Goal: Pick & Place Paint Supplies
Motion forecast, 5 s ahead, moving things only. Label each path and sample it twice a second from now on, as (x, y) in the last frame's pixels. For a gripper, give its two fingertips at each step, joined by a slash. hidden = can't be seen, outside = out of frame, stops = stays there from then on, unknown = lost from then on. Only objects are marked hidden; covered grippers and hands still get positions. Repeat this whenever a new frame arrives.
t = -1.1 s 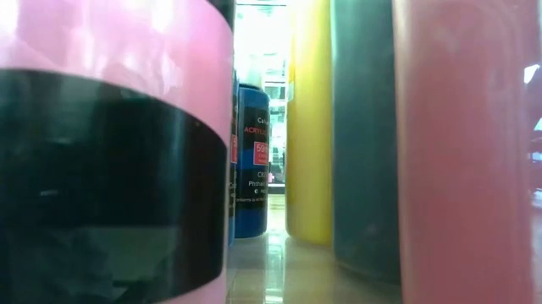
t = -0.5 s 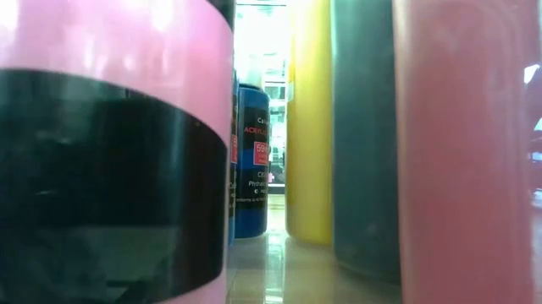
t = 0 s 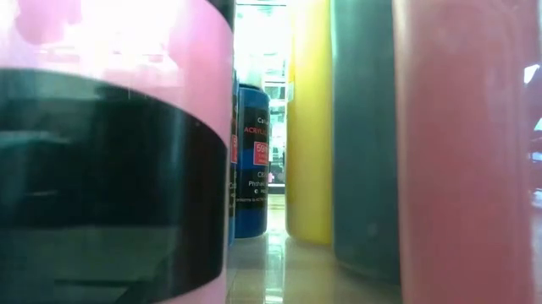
robot's right gripper: (420, 81)/(417, 92) (420, 81)/(417, 92) (420, 81)/(417, 92) (420, 81)/(417, 92) (420, 81)/(417, 92) (420, 81)/(417, 92) (415, 86)/(414, 96) (415, 88)/(413, 96) (424, 81)/(420, 90) (424, 75)/(420, 86) (425, 77)/(425, 78)

